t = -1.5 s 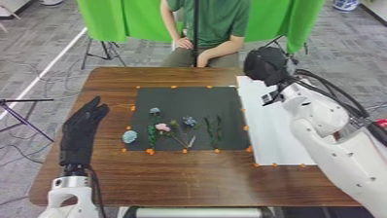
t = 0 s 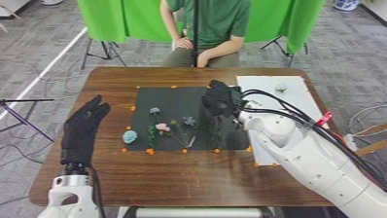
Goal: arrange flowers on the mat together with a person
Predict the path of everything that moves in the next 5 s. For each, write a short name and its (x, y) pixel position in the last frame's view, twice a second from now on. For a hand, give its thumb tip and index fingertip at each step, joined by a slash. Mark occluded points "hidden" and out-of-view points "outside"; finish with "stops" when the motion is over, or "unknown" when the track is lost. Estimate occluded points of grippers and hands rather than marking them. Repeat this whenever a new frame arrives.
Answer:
right robot hand: (208, 108)/(204, 102) (209, 112)/(204, 104) (210, 115)/(204, 107) (209, 112)/(203, 103) (211, 112)/(206, 103) (213, 113)/(209, 103) (214, 116)/(209, 106) (213, 117)/(209, 106) (215, 119)/(210, 107) (217, 104)/(213, 88) (230, 85)/(232, 65)
human hand on the left: (191, 42)/(193, 47) (191, 42)/(193, 47) (193, 39)/(193, 47) (207, 43)/(207, 49) (212, 45)/(211, 51) (213, 47)/(212, 53) (213, 48)/(212, 53) (213, 48)/(212, 53) (213, 48)/(212, 53) (214, 47)/(212, 53) (218, 57)/(218, 63)

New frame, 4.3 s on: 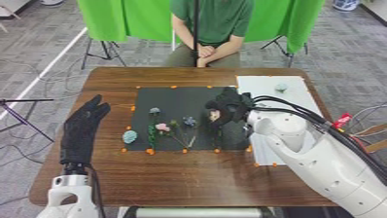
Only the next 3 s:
pale blue round flower: (281, 88) hidden hidden (241, 109) (237, 116) (231, 125) (226, 134)
left robot hand: (108, 105)/(100, 96) (108, 105)/(100, 96) (113, 106)/(106, 97) (119, 108)/(112, 97) (120, 107)/(114, 97) stops
right robot hand: (213, 120)/(207, 107) (223, 81)/(221, 60) (242, 91)/(247, 72) (262, 100)/(274, 84) (266, 102)/(278, 87) stops
human hand on the left: (213, 48)/(212, 53) (214, 45)/(213, 52) (224, 73)/(225, 79) (234, 102)/(238, 106) outside outside outside

